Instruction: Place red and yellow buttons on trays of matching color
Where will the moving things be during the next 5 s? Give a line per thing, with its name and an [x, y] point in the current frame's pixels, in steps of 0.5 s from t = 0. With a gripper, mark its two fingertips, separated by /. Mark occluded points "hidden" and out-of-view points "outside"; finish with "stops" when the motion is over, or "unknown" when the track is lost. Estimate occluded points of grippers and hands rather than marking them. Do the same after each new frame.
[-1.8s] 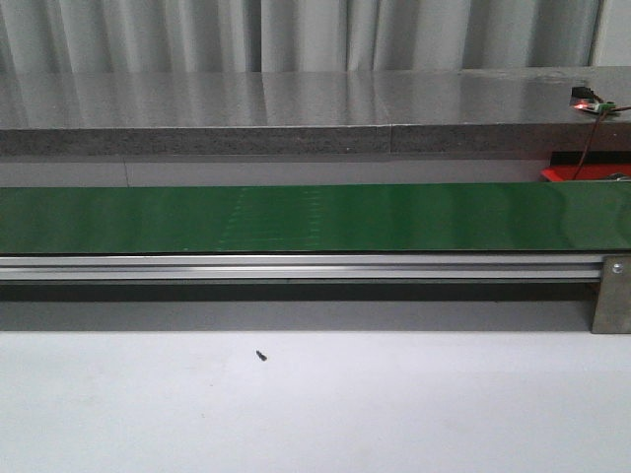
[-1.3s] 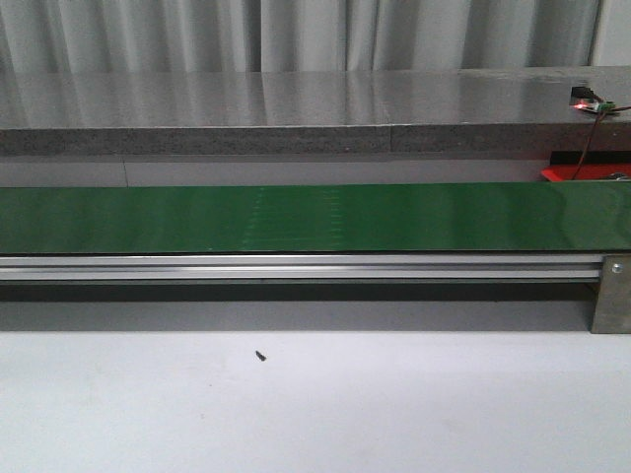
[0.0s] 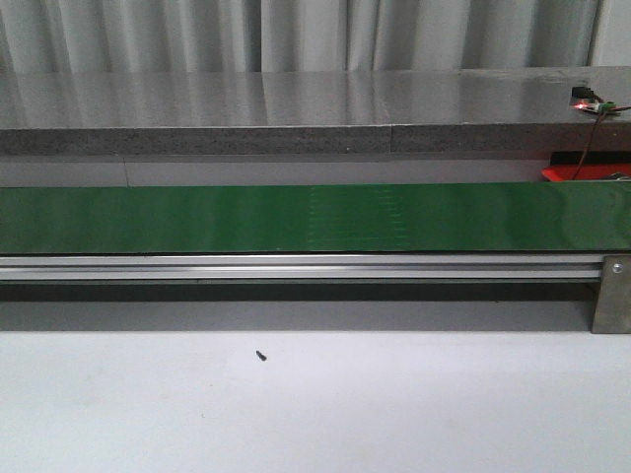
yellow push button: hidden hidden hidden hidden hidden [9, 192] [26, 190] [47, 190] [72, 189] [101, 189] [125, 189]

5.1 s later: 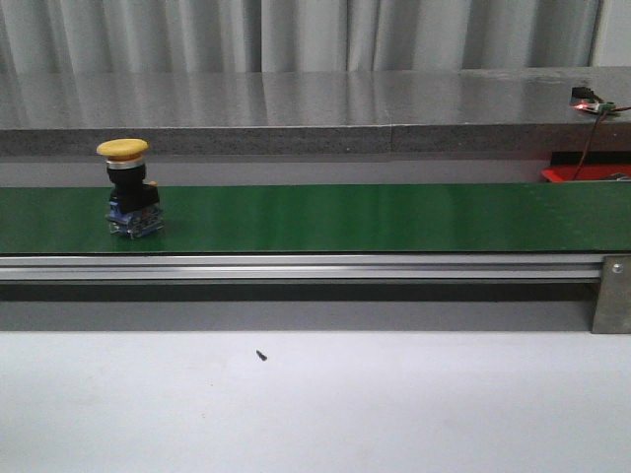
yellow push button: [130, 189] [157, 189] [176, 189] [196, 188] [217, 188] [241, 188] [261, 188] [287, 187] [314, 187] [329, 187] [421, 125]
yellow push button: hidden hidden hidden hidden [2, 203] [7, 187] [20, 184] [42, 183] [69, 183] [92, 183] [119, 183]
robot's right gripper: outside outside outside outside outside [602, 44]/outside [399, 67]/[464, 64] [327, 132]/[373, 124] [310, 162]/[352, 149] [316, 175]/[342, 165] [407, 106]/[438, 103]

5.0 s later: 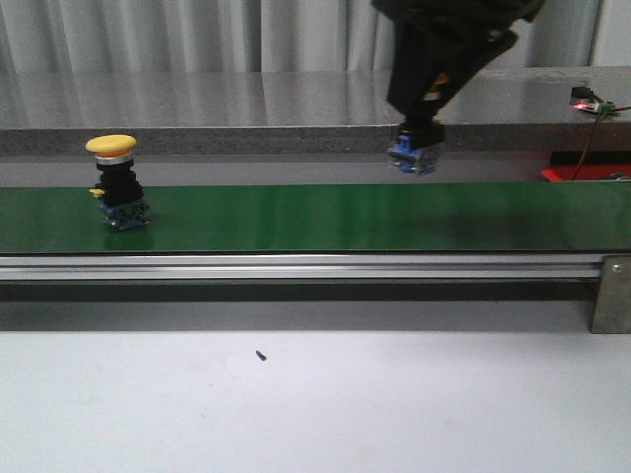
yellow push button: [119, 183] [144, 183] [165, 183] [187, 183] [210, 182] [233, 182] [257, 182] [280, 182] [304, 182] [330, 181] [350, 175]
robot's right gripper: [407, 106]/[438, 103] outside outside outside outside outside [629, 146]/outside [489, 94]/[547, 100] [366, 124]/[414, 122] [334, 156]/[380, 150] [335, 165]/[363, 162]

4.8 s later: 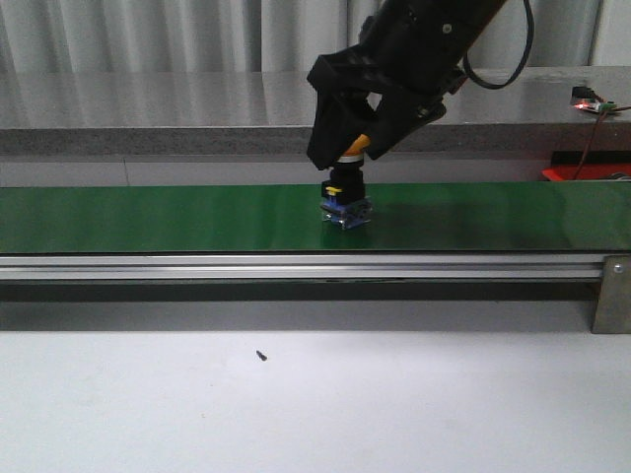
yellow push button: [346, 181] [356, 166] [554, 135] hidden hidden hidden hidden hidden hidden hidden hidden
robot's right gripper: [327, 160]/[370, 156] [339, 151]/[368, 149] [524, 113]/[558, 115] outside outside outside outside outside outside outside outside

